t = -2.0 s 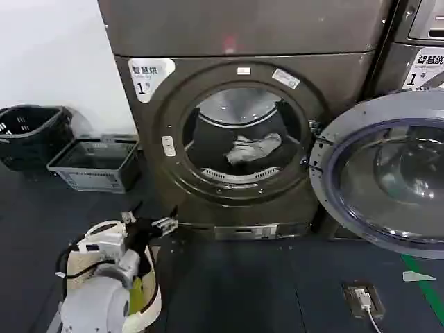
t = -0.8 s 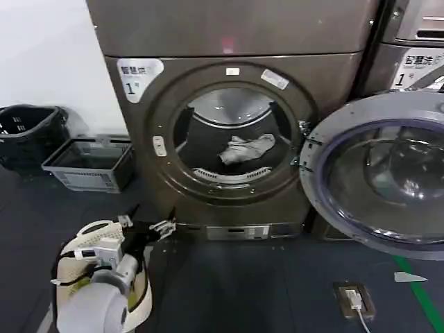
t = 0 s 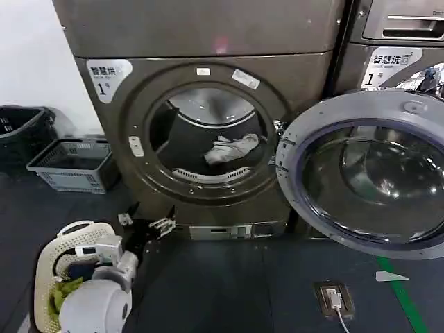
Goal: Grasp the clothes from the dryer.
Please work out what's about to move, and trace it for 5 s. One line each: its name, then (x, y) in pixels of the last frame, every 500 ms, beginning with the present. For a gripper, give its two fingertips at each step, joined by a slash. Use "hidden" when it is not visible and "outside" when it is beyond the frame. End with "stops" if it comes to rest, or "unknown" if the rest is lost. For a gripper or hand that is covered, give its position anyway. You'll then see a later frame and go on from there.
grey cloth garment: (232, 149) (224, 149) (216, 149) (207, 149) (205, 150) (204, 150) (203, 153) (203, 157) (202, 163) (201, 168) (200, 173)

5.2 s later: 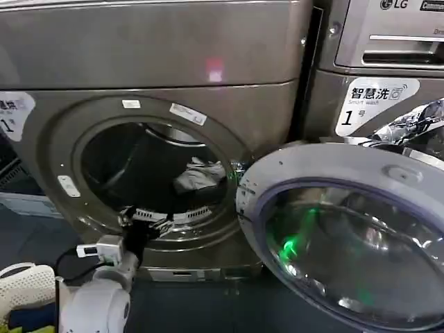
grey cloth garment: (200, 176) (197, 185) (194, 194) (192, 198) (190, 201) (189, 205) stops
robot's left gripper: (142, 211)/(170, 213) (142, 211)/(170, 213) (142, 212)/(170, 213) (145, 210)/(172, 211) (155, 196)/(179, 196) (166, 167)/(187, 167) (176, 155)/(194, 160) (188, 156)/(198, 172) (193, 167)/(197, 185) (194, 185)/(194, 203) (196, 197)/(197, 215)

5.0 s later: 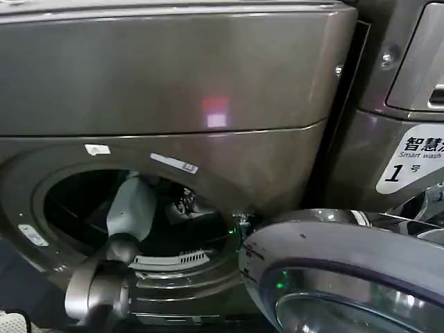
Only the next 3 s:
grey cloth garment: (189, 207) (191, 206) (191, 204) (186, 194) hidden hidden hidden
robot's left gripper: (196, 197)/(197, 215) (196, 213)/(196, 213) (195, 217)/(195, 217) (201, 197)/(201, 197) (193, 141)/(193, 141) (172, 119)/(172, 119) (166, 117)/(166, 117)

